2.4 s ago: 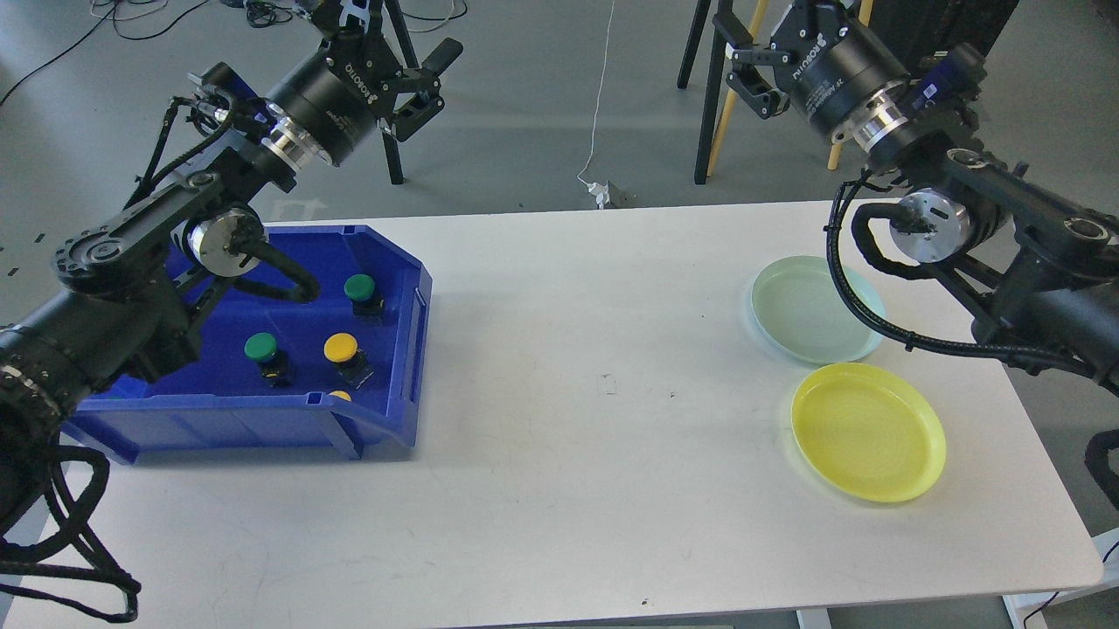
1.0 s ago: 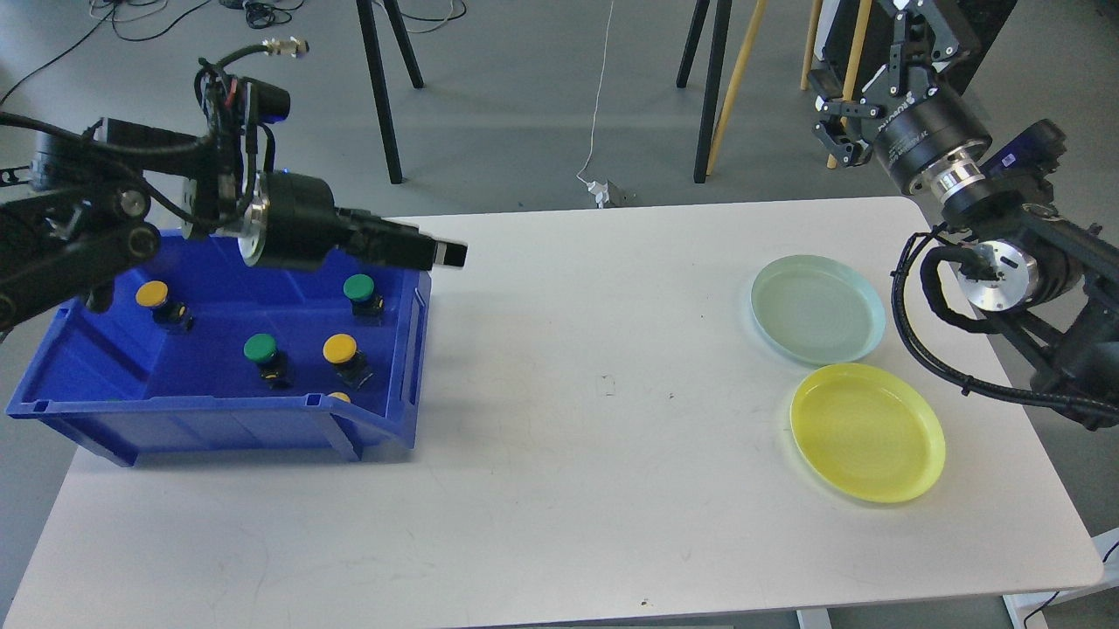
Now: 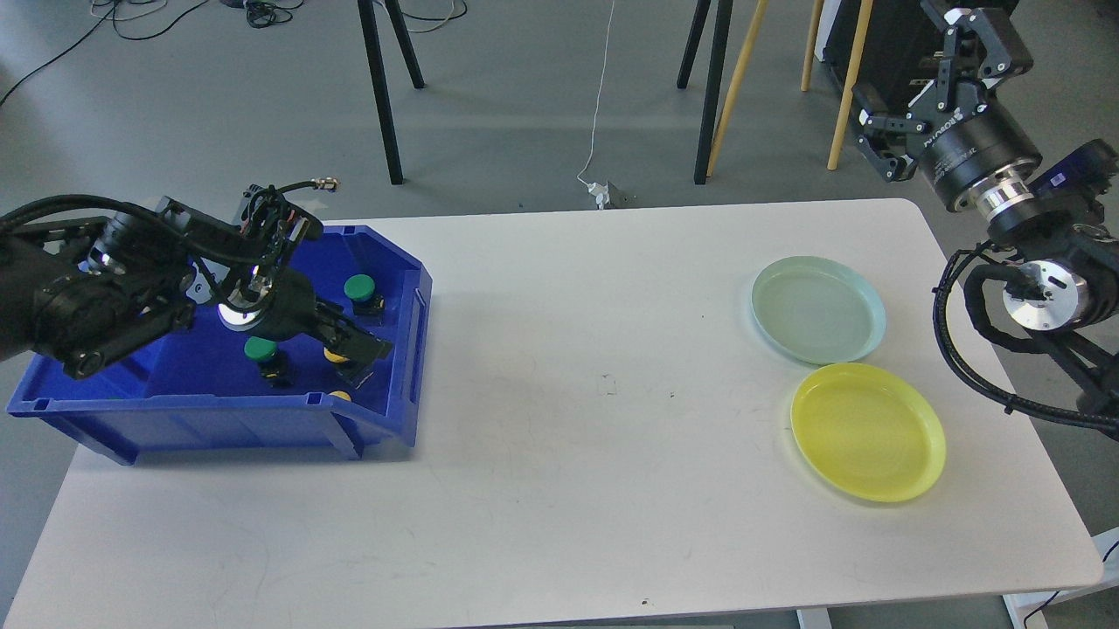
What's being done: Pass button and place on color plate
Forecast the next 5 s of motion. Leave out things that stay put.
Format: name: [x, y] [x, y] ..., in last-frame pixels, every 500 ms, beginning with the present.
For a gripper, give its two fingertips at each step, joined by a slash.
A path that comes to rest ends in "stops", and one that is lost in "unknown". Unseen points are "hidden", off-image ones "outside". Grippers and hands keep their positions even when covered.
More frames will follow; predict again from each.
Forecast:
yellow push button: [346, 358] [346, 358] [349, 357] [352, 355] [338, 310] [456, 153] [609, 92] [645, 114] [639, 114] [633, 112] [727, 135]
robot's left gripper: [380, 344]/[331, 314] [374, 355]/[324, 326] [366, 359]/[328, 339] [350, 359]/[329, 348] [348, 331]/[345, 329] [405, 92]/[401, 91] [635, 109]/[633, 114] [631, 110]/[630, 116] [627, 111]/[626, 117] [623, 103]/[620, 125] [566, 25]/[576, 100]
robot's right gripper: [931, 6]/[864, 84] [937, 14]/[870, 91] [935, 23]/[869, 100] [934, 26]/[868, 102] [936, 33]/[869, 108] [961, 24]/[888, 102] [934, 63]/[875, 145] [757, 76]/[721, 150] [654, 70]/[637, 130] [639, 100]/[639, 101] [717, 113]/[717, 114]

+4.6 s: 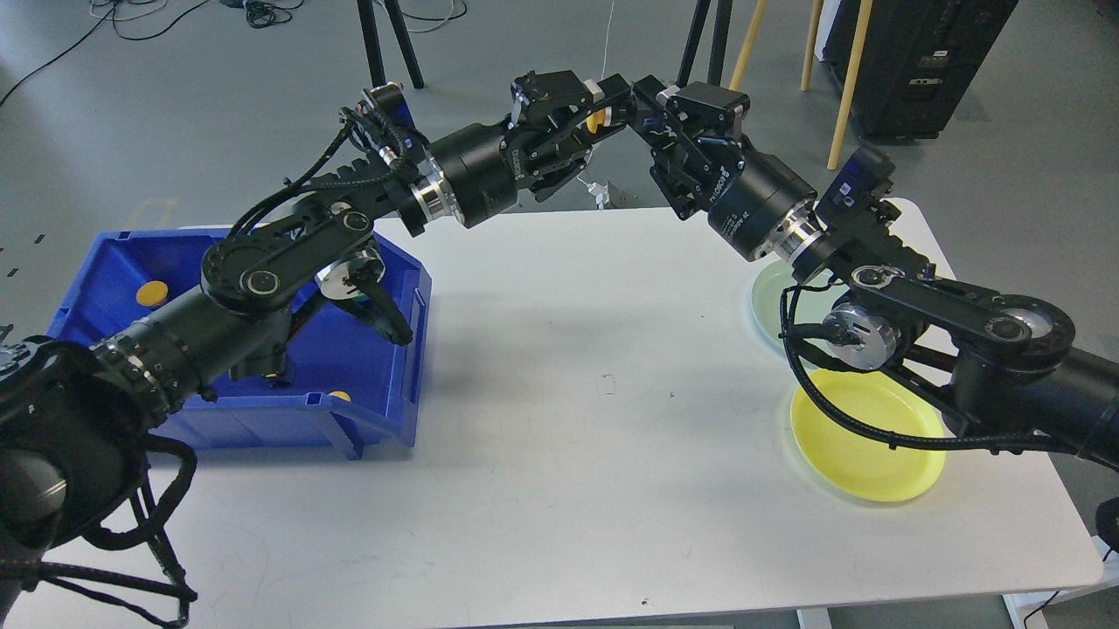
yellow push button: [633, 112] [739, 138] [853, 295] [876, 390] [872, 442] stops
green push button: [268, 358] [268, 358] [268, 358] [268, 358] [268, 358] [268, 358] [268, 358] [271, 358] [360, 271] [483, 146] [587, 112]
robot's left gripper: [618, 88]/[612, 142] [548, 14]/[561, 90] [392, 74]/[346, 92] [283, 299]/[227, 264] [285, 346]/[231, 312] [286, 351]/[234, 320] [284, 350]/[244, 326] [273, 350]/[252, 337] [274, 317]/[269, 314] [366, 71]/[362, 73] [590, 110]/[586, 114]
robot's right gripper: [639, 100]/[639, 100] [742, 130]/[742, 130] [896, 362]/[882, 369] [957, 371]/[875, 399] [1028, 303]/[932, 325] [1029, 313]/[934, 335] [1032, 321]/[936, 342] [1031, 321]/[936, 341] [1087, 190]/[978, 219] [1041, 58]/[953, 129] [782, 68]/[754, 142]

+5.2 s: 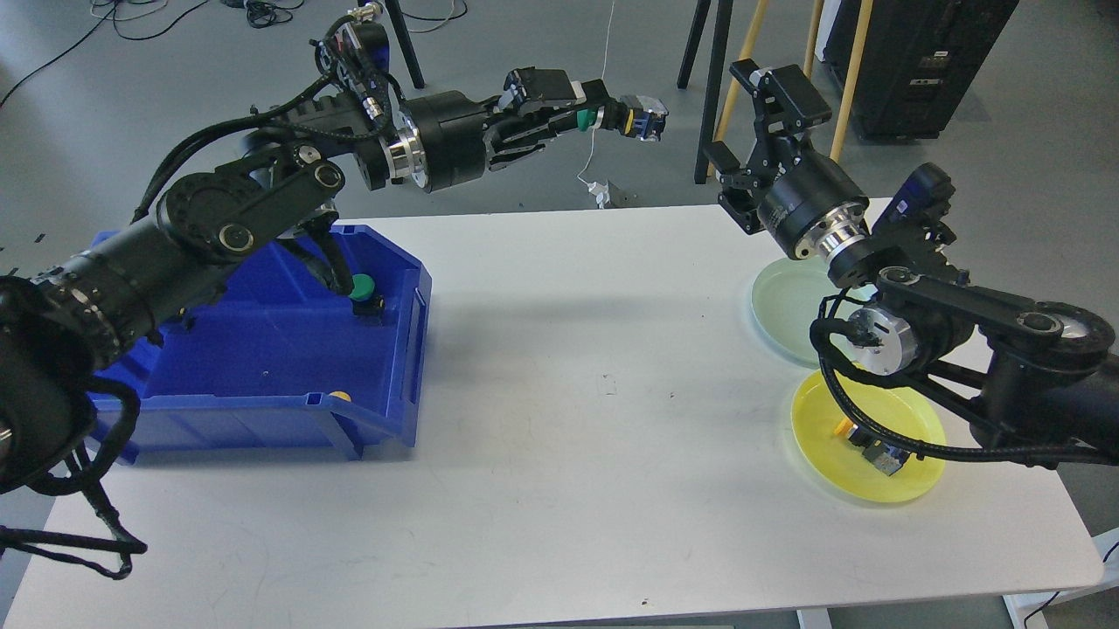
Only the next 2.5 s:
green push button: [622, 119] [638, 130] [642, 131] [656, 126] [729, 157] [817, 294]
robot's left gripper: [594, 108]/[591, 113] [612, 122]/[608, 127] [614, 123]/[611, 127] [618, 95]/[594, 139] [571, 38]/[559, 101] [564, 55]/[553, 117]
robot's right gripper: [732, 71]/[708, 144] [686, 78]/[664, 148] [662, 90]/[653, 122] [640, 104]/[640, 104] [785, 152]/[784, 153] [848, 280]/[808, 331]

